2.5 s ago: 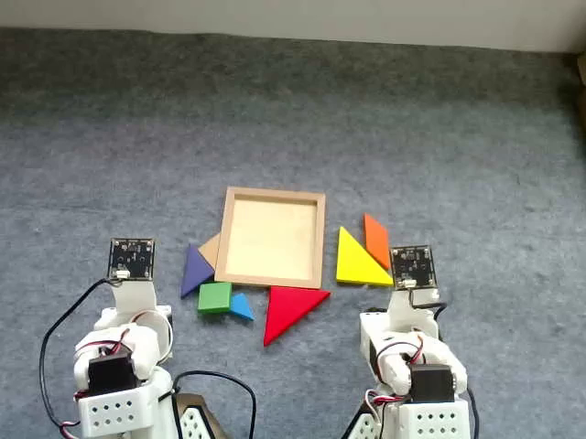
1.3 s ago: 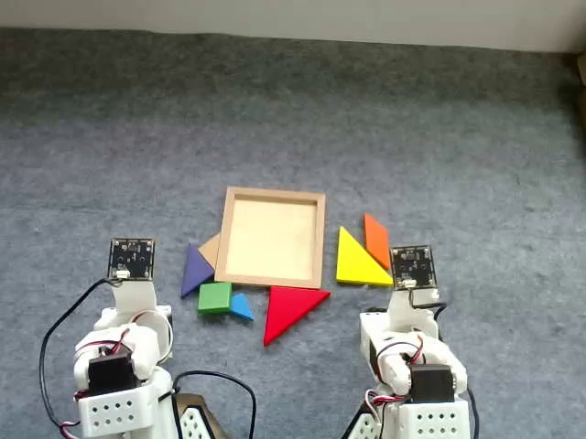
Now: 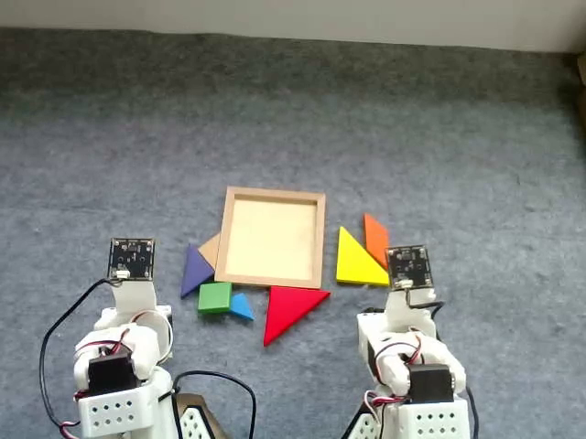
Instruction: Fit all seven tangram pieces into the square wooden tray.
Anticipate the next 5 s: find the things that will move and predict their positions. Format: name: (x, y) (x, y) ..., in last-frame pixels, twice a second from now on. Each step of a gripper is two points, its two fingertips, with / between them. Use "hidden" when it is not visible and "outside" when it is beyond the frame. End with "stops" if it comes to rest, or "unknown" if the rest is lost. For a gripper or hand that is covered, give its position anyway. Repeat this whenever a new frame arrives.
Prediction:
yellow large triangle: (357, 263) (357, 263) (357, 263) hidden (357, 263) hidden hidden hidden (341, 217) hidden hidden
right gripper: (393, 316)/(402, 316) (408, 297)/(418, 295) (399, 284)/(413, 278) (355, 279)/(376, 266) (336, 276)/(363, 259) (337, 274)/(365, 257) (340, 272)/(364, 257) (352, 256)/(373, 243) (332, 235)/(355, 227) (325, 215)/(349, 211) (333, 193)/(356, 191)

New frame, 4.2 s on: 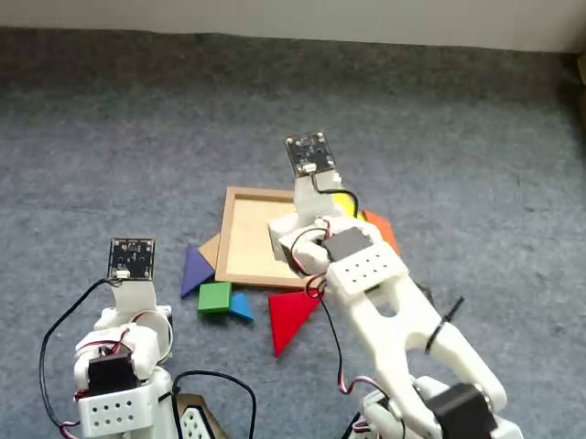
yellow large triangle: (341, 217) hidden hidden (347, 191) (347, 196) (347, 197) (347, 198) hidden (345, 194) (344, 194) (314, 213)
right gripper: (320, 228)/(344, 222) (328, 206)/(352, 203) (334, 192)/(356, 191) (334, 191)/(356, 190) (334, 201)/(356, 200) (334, 203)/(356, 202) (331, 209)/(353, 206) (333, 214)/(352, 207) (386, 179)/(397, 178) (378, 199)/(386, 197) (342, 213)/(349, 210)

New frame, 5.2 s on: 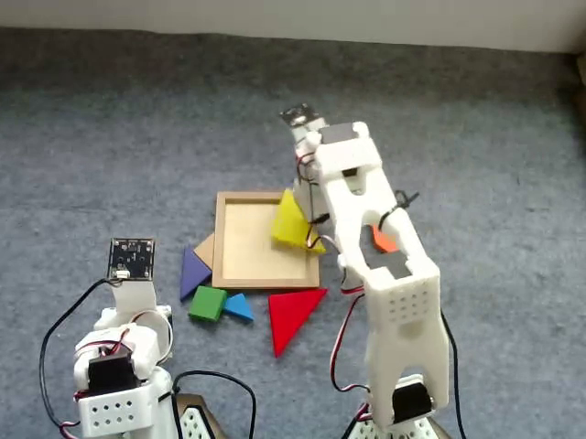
yellow large triangle: (295, 226) (292, 235) (288, 243) (292, 242) (296, 241) (297, 241) hidden (297, 241) stops
right gripper: (322, 219)/(330, 217) (297, 227)/(304, 224) (272, 235)/(278, 230) (289, 239)/(296, 235) (307, 243)/(314, 239) (315, 258)/(322, 254) (290, 277)/(301, 276) (277, 287)/(302, 289) (267, 292)/(303, 297) (266, 296)/(306, 302) (271, 300)/(310, 306)

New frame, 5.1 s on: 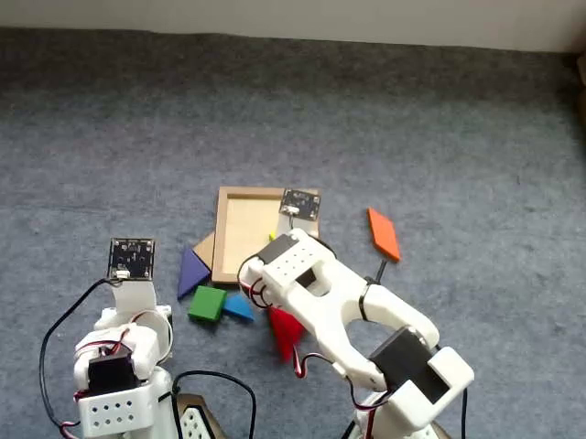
red large triangle: (291, 317) (301, 327) (301, 327) (301, 327) (301, 327) (301, 327) (302, 328) (303, 332) stops
right gripper: (272, 301)/(310, 306) (276, 314)/(309, 316) (260, 324)/(290, 323) (272, 316)/(303, 316) (264, 319)/(295, 317) (265, 319)/(295, 317) (266, 321)/(296, 319) (265, 328)/(294, 324) (267, 330)/(294, 324) (265, 327)/(293, 321) (263, 323)/(291, 318)

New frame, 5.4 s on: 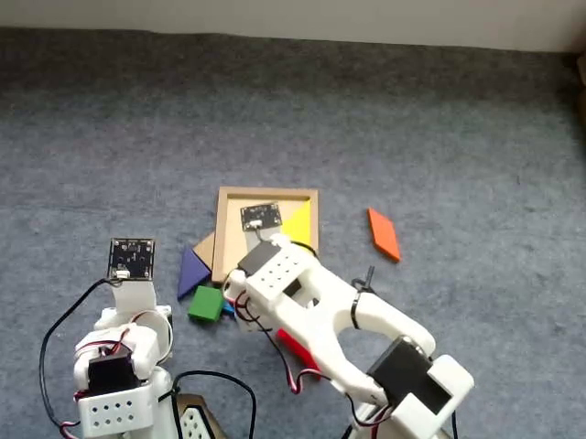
right gripper: (261, 321)/(289, 316) (264, 324)/(293, 319) (267, 328)/(296, 323) (269, 328)/(299, 324) (268, 318)/(299, 312) (268, 307)/(299, 300) (267, 301)/(298, 292) (266, 309)/(298, 301) (265, 317)/(298, 311) (264, 323)/(298, 318) (268, 327)/(300, 322)

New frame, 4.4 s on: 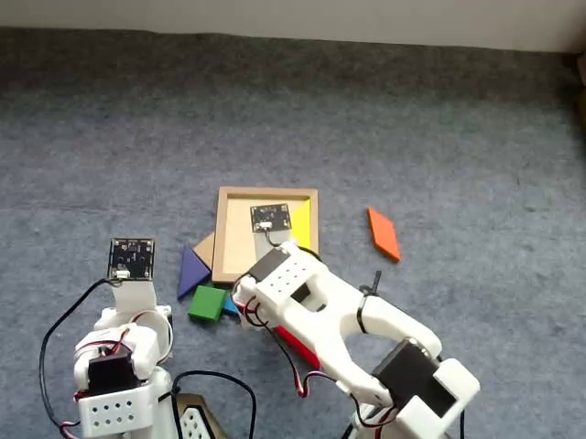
red large triangle: (304, 329) (304, 337) (303, 345) (303, 350) (303, 350) (303, 350) (304, 350) (305, 349) (307, 348) (308, 348) (309, 342)
right gripper: (264, 322)/(298, 317) (268, 326)/(299, 321) (271, 330)/(301, 324) (270, 336)/(298, 329) (260, 344)/(287, 336) (267, 350)/(295, 340) (278, 356)/(309, 345) (278, 362)/(309, 348) (281, 361)/(309, 348) (285, 359)/(309, 348) (287, 350)/(310, 337)

